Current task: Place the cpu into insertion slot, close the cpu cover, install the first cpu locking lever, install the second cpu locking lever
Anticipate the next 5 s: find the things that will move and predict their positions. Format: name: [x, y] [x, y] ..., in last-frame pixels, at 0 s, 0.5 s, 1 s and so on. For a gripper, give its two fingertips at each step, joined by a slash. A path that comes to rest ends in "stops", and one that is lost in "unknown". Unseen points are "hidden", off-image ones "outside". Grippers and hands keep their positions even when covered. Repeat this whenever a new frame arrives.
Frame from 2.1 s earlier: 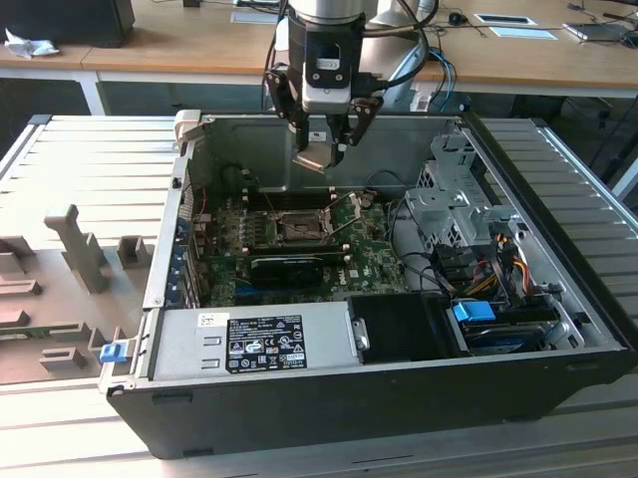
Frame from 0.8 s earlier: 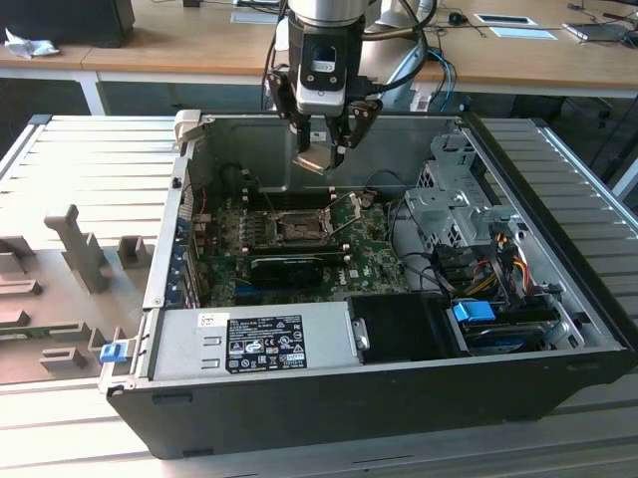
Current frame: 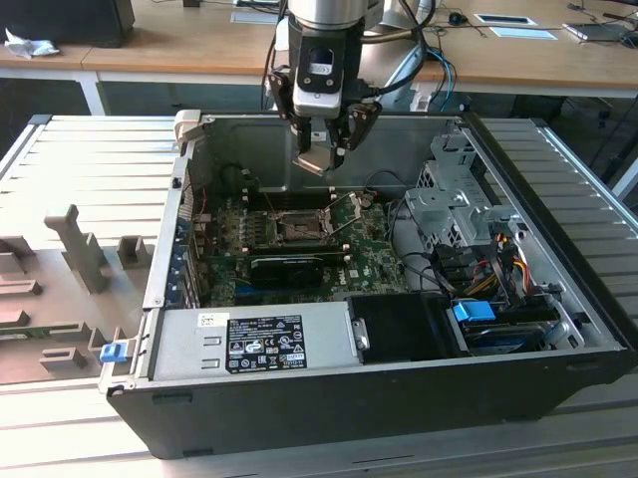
gripper: [334, 168]/[307, 154] [334, 169]/[307, 155] [334, 169]/[307, 155] [334, 170]/[308, 156] [334, 171]/[308, 156] [334, 172]/[309, 157] [334, 173]/[309, 158] [334, 175]/[310, 159] [333, 177]/[310, 161] [333, 179]/[310, 162] [333, 183]/[312, 166]

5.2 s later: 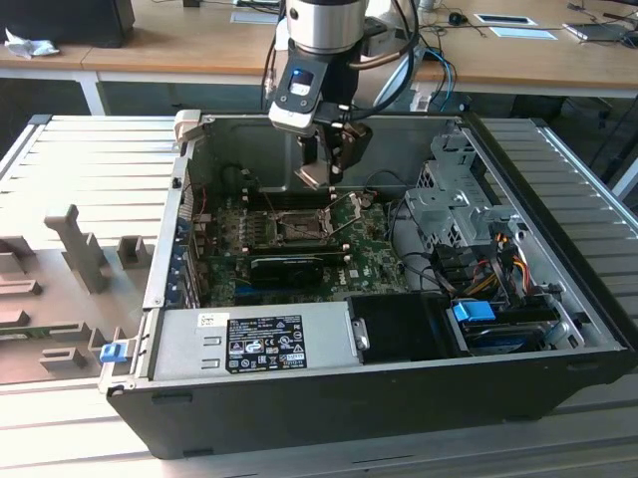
silver CPU chip: [317, 173] [317, 175] [317, 177] [317, 181] [315, 183] [313, 186] [313, 188] [312, 190] [311, 192] stops
gripper: [332, 184]/[312, 166] [332, 185]/[312, 168] [331, 189]/[314, 170] [330, 194]/[317, 174] [327, 196]/[316, 175] [322, 197]/[312, 176] [321, 202]/[313, 181] [320, 204]/[312, 183] stops

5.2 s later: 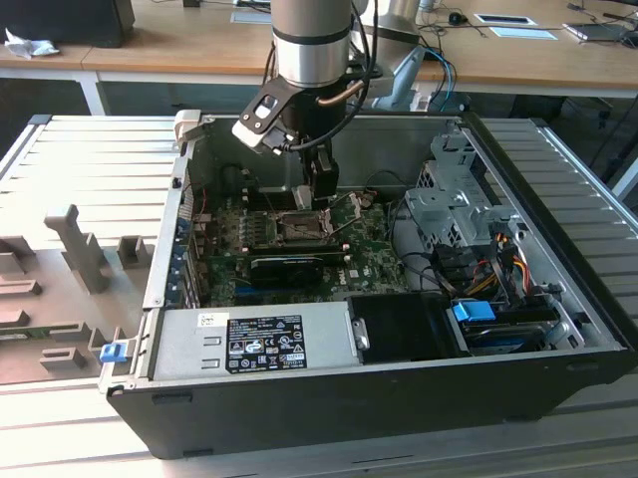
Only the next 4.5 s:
silver CPU chip: [311, 197] [310, 202] [310, 205] [310, 207] [310, 210] [309, 212] [308, 214] [306, 216] [303, 218] [302, 220]
gripper: [319, 210]/[312, 189] [318, 216]/[313, 195] [316, 220]/[314, 199] [316, 221]/[314, 199] [316, 222]/[314, 200] [315, 224]/[314, 203] [314, 227]/[311, 206] [311, 228]/[308, 207] [307, 230]/[305, 209] [306, 232]/[303, 212]

